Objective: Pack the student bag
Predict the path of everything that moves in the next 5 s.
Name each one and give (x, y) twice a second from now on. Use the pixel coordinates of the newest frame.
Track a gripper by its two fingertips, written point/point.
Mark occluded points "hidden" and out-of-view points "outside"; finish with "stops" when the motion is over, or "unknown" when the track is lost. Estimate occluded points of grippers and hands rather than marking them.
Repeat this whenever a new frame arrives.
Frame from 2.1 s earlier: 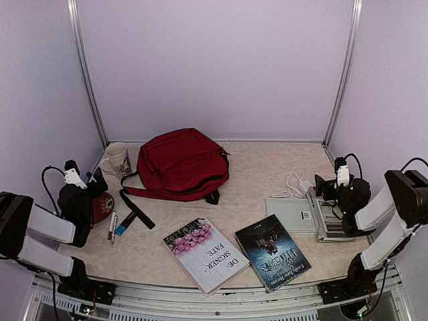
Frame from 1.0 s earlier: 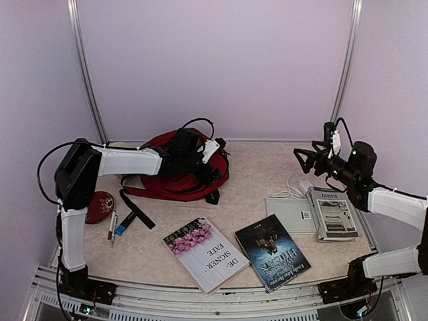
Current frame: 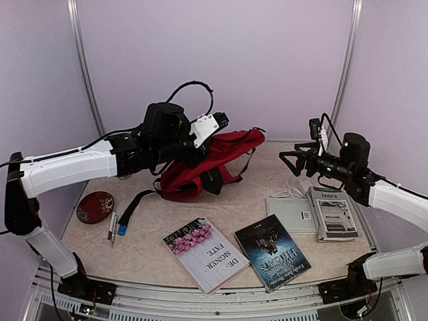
red backpack: (204, 164) (218, 206) (215, 214) (215, 215) (214, 216) (213, 216) (214, 206) (229, 182) (246, 158) (236, 167) (231, 173)
white book with pink flowers: (207, 255) (207, 255) (207, 255) (207, 255) (207, 255) (207, 255) (208, 257) (215, 261) (220, 263) stops
robot's left gripper: (212, 140)/(213, 141) (208, 215)/(211, 232) (223, 207)/(225, 239) (221, 185)/(231, 208) (220, 185)/(229, 207) (221, 158)/(234, 173) (204, 165)/(218, 175) (193, 171)/(204, 179) (203, 148)/(213, 165) (208, 124)/(215, 153) (219, 135)/(220, 146)
robot's right gripper: (280, 155)/(294, 147) (278, 171)/(291, 164) (267, 222)/(274, 218) (259, 236)/(266, 233) (253, 242)/(258, 240) (253, 241)/(253, 241) (261, 205)/(261, 205) (254, 138)/(254, 138) (249, 121)/(249, 121) (246, 159)/(246, 159) (253, 162)/(253, 162)

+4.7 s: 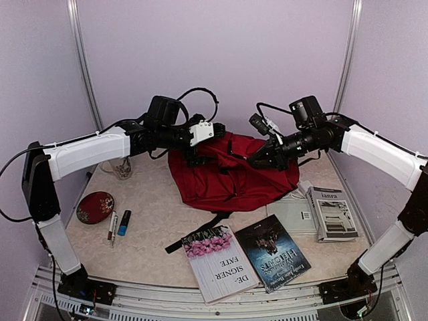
red backpack: (231, 172) (230, 173) (232, 167) (234, 157) (230, 162) (232, 169) (235, 175) (235, 175) (235, 175) (234, 175) (225, 166)
robot's left gripper: (213, 130)/(217, 160) (215, 149)/(215, 149) (206, 142)/(206, 143) (198, 141)/(198, 142) (183, 140)/(194, 168) (194, 101)/(208, 122) (205, 123)/(211, 132) (213, 129)/(217, 141) (216, 136)/(219, 144) (226, 139)/(226, 139) (203, 115)/(203, 115)
robot's right gripper: (248, 163)/(248, 163) (271, 159)/(271, 159) (299, 170)/(299, 170) (284, 91)/(284, 91) (257, 106)/(257, 106) (251, 121)/(251, 121) (252, 125)/(252, 125) (252, 125)/(252, 125) (252, 125)/(252, 125) (252, 127)/(252, 127) (288, 146)/(288, 146)

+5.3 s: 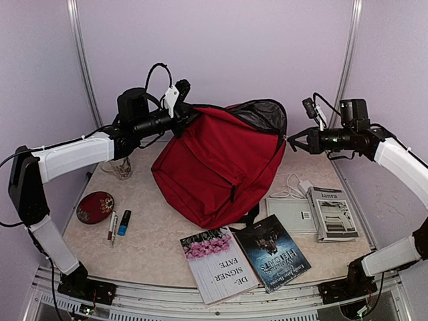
red backpack: (220, 161) (229, 158) (208, 188) (212, 172) (213, 147) (211, 170) (217, 176) (230, 178) (231, 186) (231, 187) (214, 187)
robot's left gripper: (201, 109)/(201, 109) (196, 123)/(197, 124) (201, 138)/(201, 138) (205, 115)/(205, 115) (199, 78)/(199, 78) (211, 115)/(211, 115) (210, 140)/(213, 140) (173, 111)/(191, 141) (198, 156)/(202, 194) (198, 166)/(201, 177) (204, 138)/(204, 138)
robot's right gripper: (291, 140)/(291, 140) (273, 68)/(273, 68) (259, 121)/(260, 121) (241, 156)/(253, 154) (243, 135)/(261, 130) (203, 179)/(226, 168) (241, 167)/(241, 167) (260, 154)/(260, 154) (260, 154)/(260, 154) (260, 154)/(260, 154) (229, 108)/(238, 98)

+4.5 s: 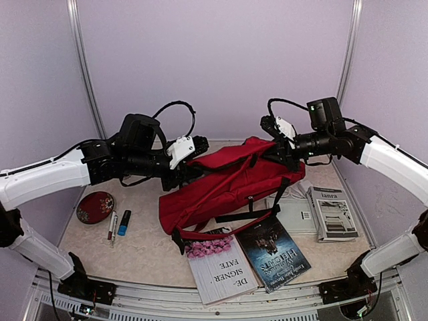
red backpack: (231, 187) (213, 187) (198, 187) (197, 185) (196, 180) (184, 169) (198, 162) (203, 160) (204, 166) (205, 171) (206, 174)
robot's left gripper: (199, 167)/(200, 173) (205, 137)/(205, 137) (200, 131)/(200, 131) (204, 127)/(204, 127) (205, 124)/(205, 124) (196, 102)/(196, 102) (182, 109)/(183, 109) (175, 144)/(187, 143) (119, 84)/(142, 95) (202, 109)/(208, 143) (217, 118)/(216, 143)
robot's right gripper: (260, 154)/(260, 154) (226, 106)/(238, 95) (252, 135)/(271, 125) (242, 164)/(250, 161) (234, 162)/(234, 162) (209, 171)/(209, 171) (244, 122)/(244, 122) (241, 116)/(241, 116) (238, 117)/(238, 117) (227, 133)/(227, 133) (227, 141)/(227, 141)

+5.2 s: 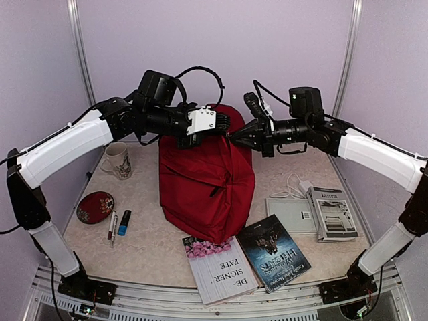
red backpack: (207, 174) (211, 173) (213, 185) (217, 197) (218, 203) (205, 181) (201, 189) (201, 192) (201, 194) (202, 193) (214, 163)
robot's left gripper: (217, 133)/(217, 134) (201, 100)/(201, 101) (199, 117)/(199, 117) (220, 159)/(220, 159) (220, 168)/(220, 169) (191, 122)/(191, 123) (194, 145)/(194, 146) (200, 172)/(200, 172) (202, 175)/(202, 176) (194, 169)/(194, 169) (183, 115)/(184, 117)
robot's right gripper: (230, 139)/(230, 139) (242, 161)/(242, 161) (238, 188)/(243, 178) (256, 130)/(277, 130) (250, 173)/(258, 171) (250, 139)/(250, 139) (242, 210)/(247, 208) (259, 136)/(282, 136) (222, 161)/(239, 156) (237, 163)/(238, 163) (256, 141)/(256, 141)

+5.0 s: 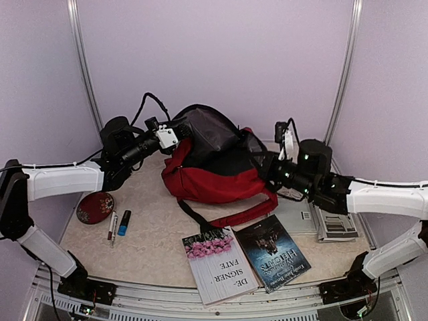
red backpack: (215, 160) (219, 194) stops
robot's left gripper: (185, 118)/(187, 121) (201, 165)/(202, 167) (203, 167)/(203, 169) (200, 156)/(205, 177) (204, 142)/(220, 167) (195, 162)/(214, 178) (207, 174)/(207, 174) (208, 175)/(208, 175) (199, 163)/(212, 175) (210, 174)/(216, 181) (209, 174)/(215, 181)
robot's right gripper: (251, 154)/(252, 154) (251, 179)/(272, 168) (227, 164)/(231, 145) (228, 159)/(228, 159) (230, 151)/(230, 151) (233, 152)/(233, 152) (240, 174)/(252, 168) (241, 275)/(261, 265) (247, 270)/(270, 261) (313, 201)/(337, 203) (314, 208)/(338, 219)

